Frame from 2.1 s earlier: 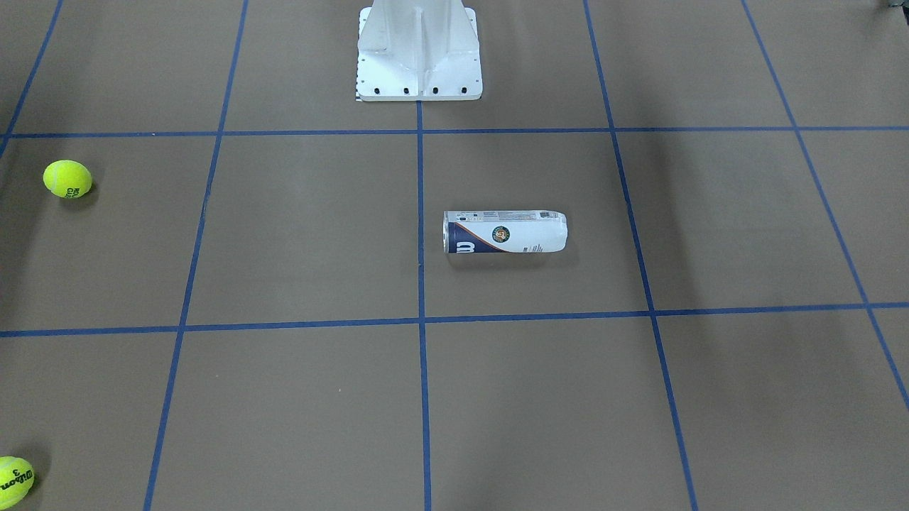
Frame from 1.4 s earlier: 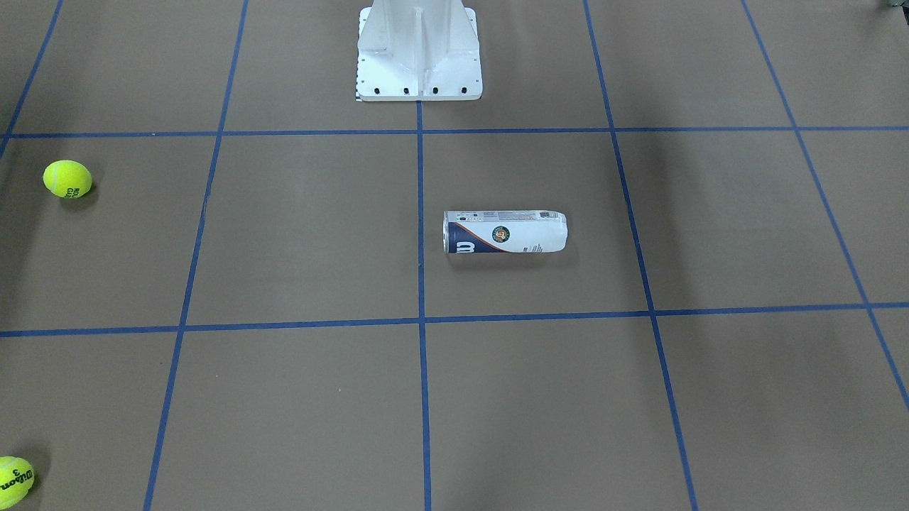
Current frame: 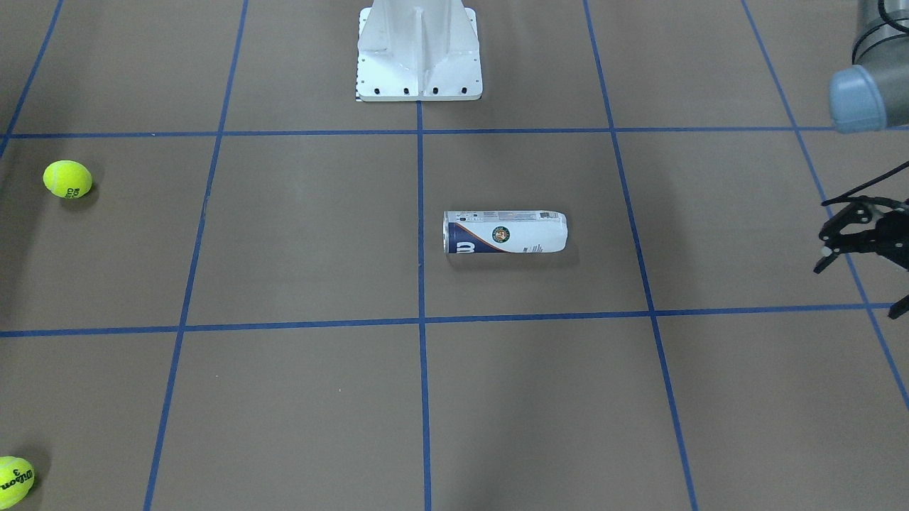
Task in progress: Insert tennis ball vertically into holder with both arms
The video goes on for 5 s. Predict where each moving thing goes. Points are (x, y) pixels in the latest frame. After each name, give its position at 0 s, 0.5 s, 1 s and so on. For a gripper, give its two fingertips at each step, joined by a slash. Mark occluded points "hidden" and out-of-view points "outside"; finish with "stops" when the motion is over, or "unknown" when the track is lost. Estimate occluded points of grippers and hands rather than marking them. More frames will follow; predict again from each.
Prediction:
clear tennis ball can: (506, 231) (506, 231) (506, 231) (506, 231) (506, 231) (506, 231) (506, 231) (506, 231) (505, 230) (505, 228) (485, 219)
robot's left gripper: (883, 313)/(814, 271) (663, 328)/(619, 277) (520, 291)/(503, 242) (468, 261)/(464, 219) (461, 252)/(459, 211) (463, 253)/(459, 212) (459, 249)/(456, 209) (457, 251)/(454, 211) stops

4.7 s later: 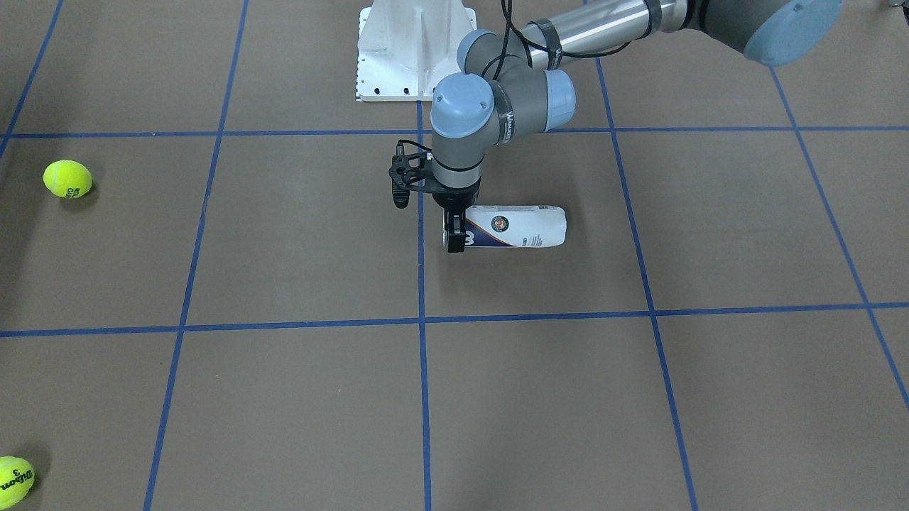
clear tennis ball can: (504, 227) (468, 212) (431, 198) (399, 191) (385, 213) (393, 233) (405, 250) (409, 250) stops
robot's left gripper: (453, 250)/(451, 214) (444, 245)/(442, 213) (407, 230)/(400, 196) (346, 192)/(332, 154) (363, 216)/(336, 175) (405, 257)/(369, 221) (409, 255)/(375, 221) (415, 257)/(380, 221) stops

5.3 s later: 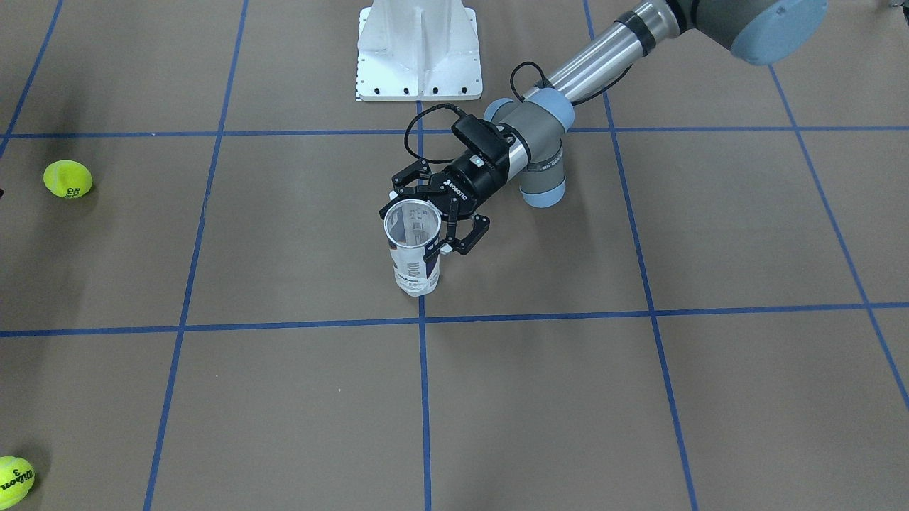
yellow tennis ball: (67, 179) (67, 179) (67, 179) (77, 183) (126, 204) (176, 225) (264, 216) (342, 202) (401, 194) (409, 214) (411, 237)
robot's right gripper: outside (60, 174)/(9, 172) (83, 172)/(33, 170) (96, 175)/(52, 173) (123, 191)/(88, 191) (190, 226)/(152, 224) (295, 210)/(251, 204) (410, 203)/(363, 194) (436, 195)/(391, 187) (437, 193)/(383, 183) (439, 192)/(376, 181)

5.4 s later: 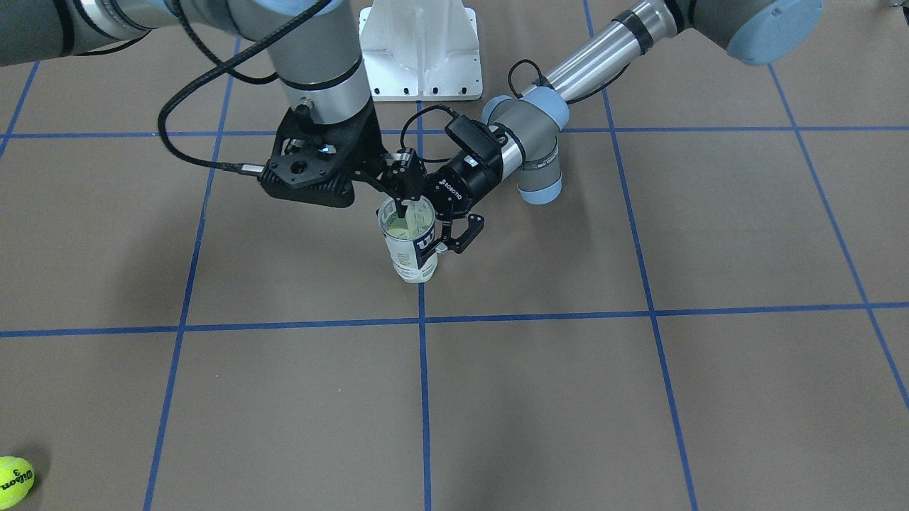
yellow tennis ball: (7, 481) (7, 481) (7, 481) (7, 481) (7, 481) (8, 485) (11, 492) (44, 468) (144, 375) (245, 282) (334, 204)
robot's right gripper: (400, 212)/(336, 202) (230, 289)/(159, 289) (107, 398)/(35, 405) (32, 448)/outside (22, 466)/outside (32, 463)/outside (11, 474)/outside (60, 475)/(3, 480) (158, 398)/(109, 396) (281, 262)/(237, 258) (366, 194)/(325, 189)

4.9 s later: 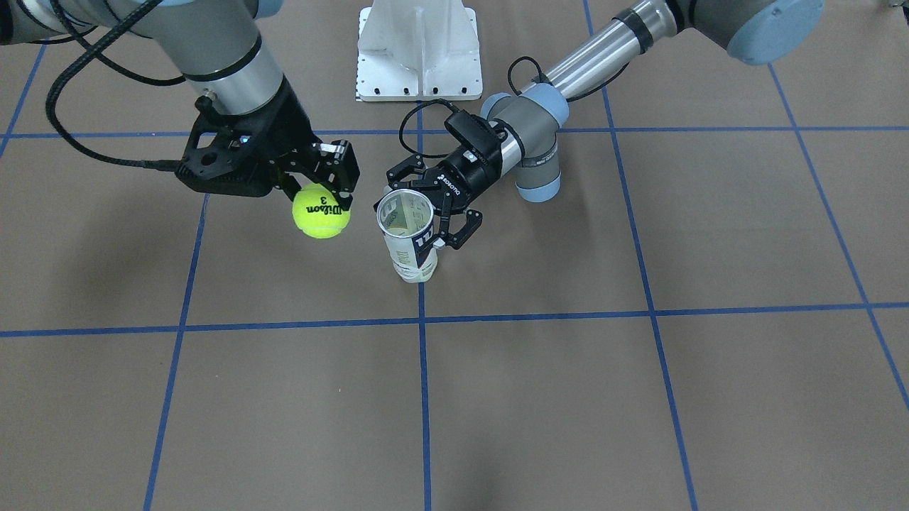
yellow tennis ball: (321, 212) (374, 180) (395, 202) (411, 232) stops
robot's left gripper: (415, 252)/(377, 212) (420, 252)/(382, 213) (421, 252)/(382, 213) (420, 252)/(382, 213) (418, 249)/(379, 209) (412, 238)/(373, 196) (421, 231)/(380, 187) (497, 246)/(450, 203) (639, 302)/(582, 262) (831, 340)/(762, 298) outside/(906, 287)
robot's right gripper: (349, 203)/(307, 199) (403, 173)/(360, 168) (429, 174)/(385, 169) (443, 171)/(379, 164) (432, 177)/(367, 172) (342, 223)/(273, 222) (170, 280)/(91, 286) outside outside outside outside

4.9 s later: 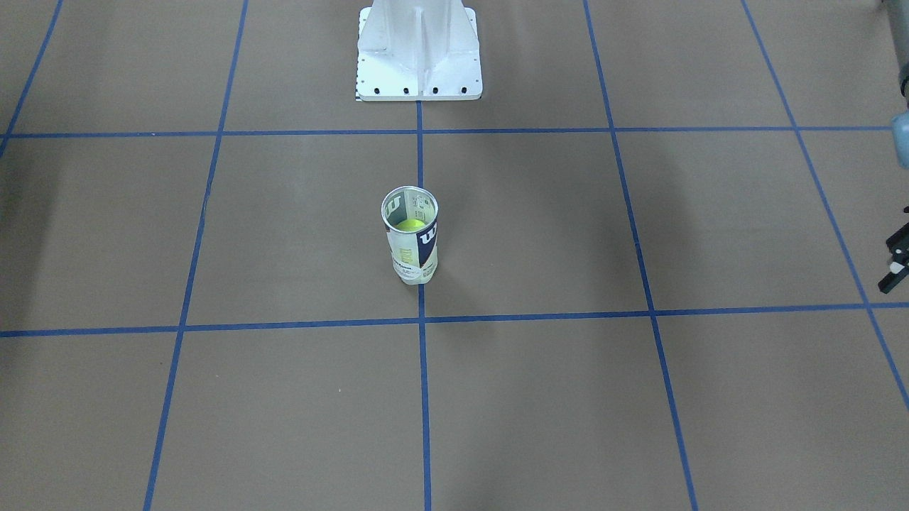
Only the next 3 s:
robot's left gripper: outside/(881, 292) outside outside outside outside outside outside

